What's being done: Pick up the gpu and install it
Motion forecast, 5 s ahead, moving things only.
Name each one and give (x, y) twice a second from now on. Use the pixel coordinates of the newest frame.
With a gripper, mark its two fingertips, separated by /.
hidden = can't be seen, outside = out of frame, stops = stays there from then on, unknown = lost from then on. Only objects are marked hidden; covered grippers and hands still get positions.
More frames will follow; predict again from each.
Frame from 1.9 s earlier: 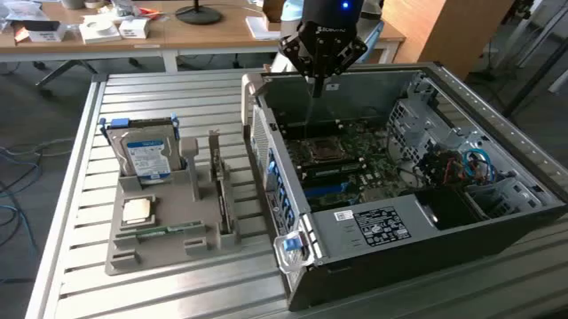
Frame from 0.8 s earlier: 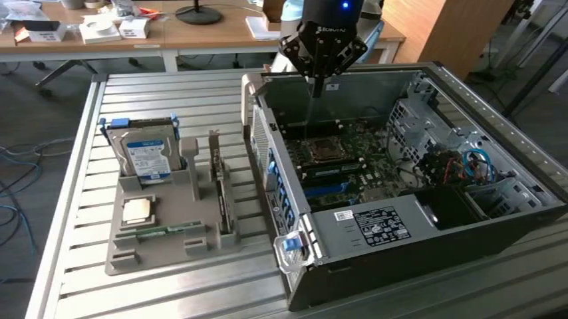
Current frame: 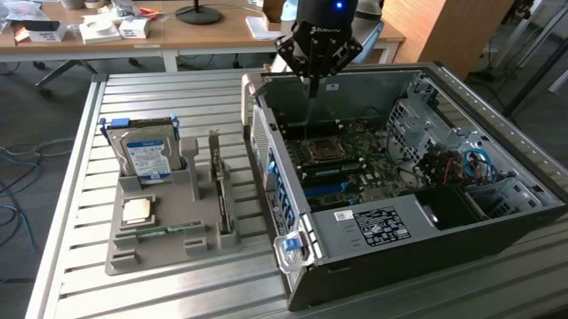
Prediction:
gripper: (310, 94)/(309, 94) (303, 95)/(303, 95) (295, 95)/(295, 96) (287, 97)/(286, 97) (277, 98)/(277, 98) (268, 99)/(268, 99) (259, 100)/(259, 100) (248, 101)/(248, 101) (237, 103)/(236, 103) (226, 104)/(226, 104) (218, 105)/(218, 105)

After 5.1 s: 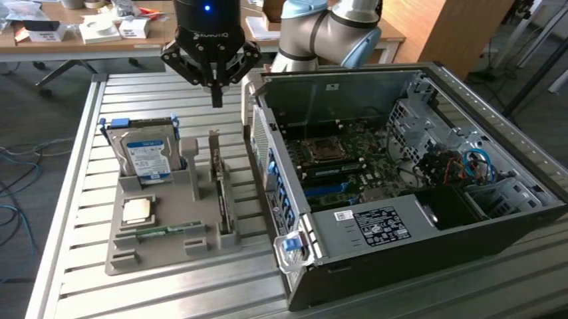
gripper: (218, 105)/(218, 105) (218, 105)/(217, 105) (219, 108)/(218, 108) (219, 113)/(219, 113) (220, 119)/(219, 120) (219, 125)/(219, 125) (218, 129)/(218, 129) stops

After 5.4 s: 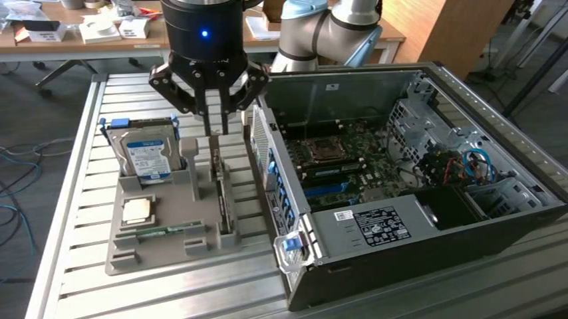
gripper: (224, 132)/(212, 133) (230, 131)/(205, 133) (231, 131)/(204, 133) (232, 136)/(204, 138) (232, 140)/(205, 142) (232, 145)/(206, 147) (232, 149)/(206, 151) (233, 153)/(207, 155) (233, 157)/(207, 160) (233, 161)/(208, 164) (233, 165)/(209, 167)

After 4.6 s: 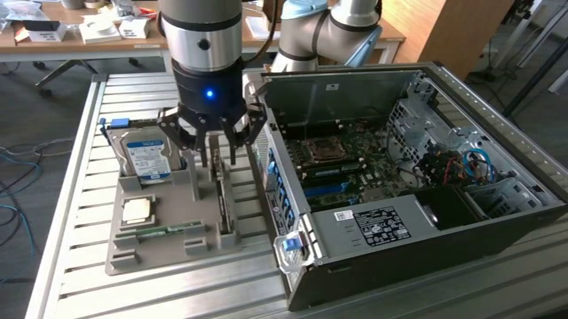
gripper: (233, 162)/(208, 164) (233, 166)/(209, 168) (233, 170)/(209, 172) (234, 173)/(210, 176) (234, 177)/(210, 179) (234, 180)/(211, 183) (234, 184)/(211, 186) (234, 187)/(212, 189) (234, 189)/(212, 192) stops

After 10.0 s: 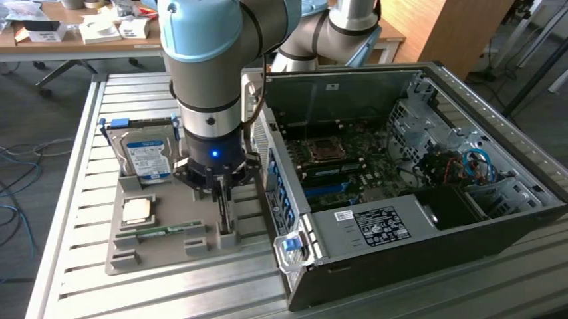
graphics card: (221, 187) (221, 187) (222, 187) (222, 187) (222, 186) (221, 185) (221, 184) (221, 179) (220, 174) (220, 169) (219, 163)
gripper: (230, 197)/(218, 198) (230, 197)/(218, 198) (229, 197)/(219, 198) (229, 197)/(219, 198) (229, 197)/(219, 198) (229, 196)/(219, 198) (228, 194)/(219, 195) (228, 190)/(218, 191) (228, 185)/(218, 186) (227, 178)/(217, 180) (227, 172)/(216, 173)

